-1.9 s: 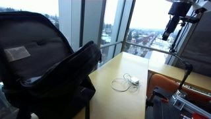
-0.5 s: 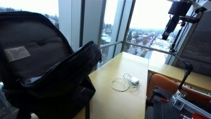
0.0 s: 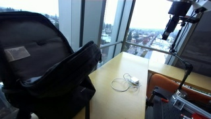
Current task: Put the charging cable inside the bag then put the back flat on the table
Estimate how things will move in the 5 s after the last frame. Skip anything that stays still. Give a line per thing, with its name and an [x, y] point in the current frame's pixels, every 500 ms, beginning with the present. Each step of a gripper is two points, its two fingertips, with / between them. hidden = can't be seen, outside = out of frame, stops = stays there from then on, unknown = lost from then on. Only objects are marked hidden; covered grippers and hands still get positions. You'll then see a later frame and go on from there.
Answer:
gripper: [164, 37]/[164, 40] [164, 37]/[164, 40] [164, 37]/[164, 40] [164, 37]/[164, 40] [164, 37]/[164, 40] [162, 38]/[163, 42] [149, 41]/[148, 44] [145, 52]/[143, 56] [139, 60]/[137, 63] [137, 67]/[135, 71] [138, 75]/[136, 79]

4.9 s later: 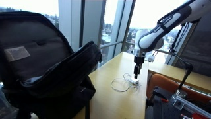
gripper: [139, 74]/[136, 78] [135, 75]/[132, 79] [134, 75]/[130, 80] [135, 75]/[130, 80] [137, 75]/[132, 80] [140, 76]/[135, 81] [138, 72]/[133, 77] [138, 73]/[134, 77] [140, 74]/[135, 79] [139, 74]/[135, 79] [137, 73]/[133, 78]

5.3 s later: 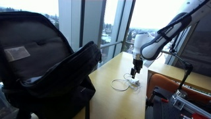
white charging cable with adapter: [128, 83] [128, 83] [128, 83] [128, 83] [128, 83] [128, 83] [125, 79] [119, 73] [115, 64] [116, 46] [114, 21]
gripper: [139, 73]/[134, 78] [139, 75]/[135, 80] [136, 75]/[131, 80] [136, 75]/[131, 80] [136, 76]/[132, 81] [135, 77]/[132, 81] [133, 71]/[129, 75] [129, 57]/[125, 60] [128, 40]/[125, 42] [130, 7]/[127, 7] outside

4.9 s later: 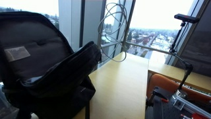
white charging cable with adapter: [114, 26] [113, 9] [98, 5] [80, 9] [65, 17] [60, 26] [56, 46] [53, 68] [50, 67] [48, 66] [48, 66]
gripper: outside outside outside outside outside outside outside outside outside [103, 5]/[112, 11] [114, 37]/[133, 48]

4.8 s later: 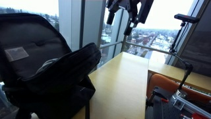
white charging cable with adapter: [48, 66] [48, 66] [48, 66] [48, 66] [49, 66] [53, 65] [61, 65] hidden hidden hidden hidden
black backpack: [46, 68] [46, 68] [46, 68] [46, 68] [46, 68] [49, 68] [59, 68] [74, 69] [88, 68] [100, 63] [112, 60]
gripper: [110, 25]/[126, 35] [115, 43]/[137, 55] [108, 37]/[131, 50] [93, 41]/[115, 56] [83, 55]/[98, 64] [92, 55]/[94, 57] [105, 48]/[105, 49] [112, 40]/[113, 41] [118, 35]/[118, 36] [123, 27]/[124, 27] [129, 15]/[130, 16]

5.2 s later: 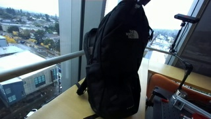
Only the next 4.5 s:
black backpack: [116, 60] [116, 61] [115, 56] [115, 60] [114, 64] [117, 65] [123, 65] [120, 66] [116, 69] [110, 82]
gripper: [131, 14]/[131, 14] outside outside [128, 5]/[128, 5] [123, 10]/[123, 10] outside outside outside [127, 6]/[126, 7] [125, 9]/[124, 10]

